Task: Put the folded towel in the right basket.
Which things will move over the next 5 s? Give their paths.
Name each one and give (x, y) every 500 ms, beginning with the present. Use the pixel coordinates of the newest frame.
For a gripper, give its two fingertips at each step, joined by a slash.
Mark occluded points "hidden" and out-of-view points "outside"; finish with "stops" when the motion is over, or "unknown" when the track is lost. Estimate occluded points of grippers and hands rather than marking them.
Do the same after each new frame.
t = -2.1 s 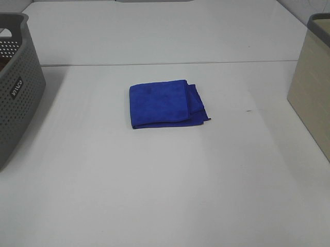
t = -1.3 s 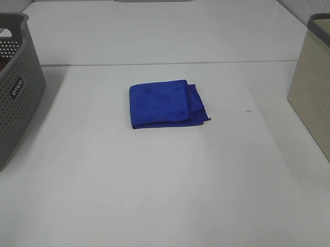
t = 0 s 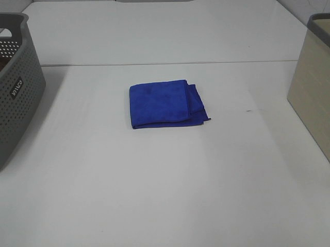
folded blue towel: (167, 104) (167, 104) (167, 104) (167, 104) (167, 104) (167, 104) (167, 104) (167, 104) (164, 104) (144, 104) (160, 79)
black robot gripper: outside outside outside outside outside (241, 5)/(282, 27) (216, 39)/(251, 56) (190, 73)/(220, 88) (176, 90)/(204, 102) (158, 97)/(175, 96) (161, 77)/(172, 74)

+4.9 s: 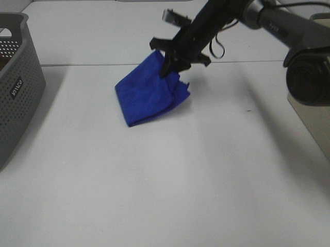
folded blue towel: (151, 91) (226, 17) (319, 12) (327, 21) hidden hidden hidden hidden hidden hidden hidden

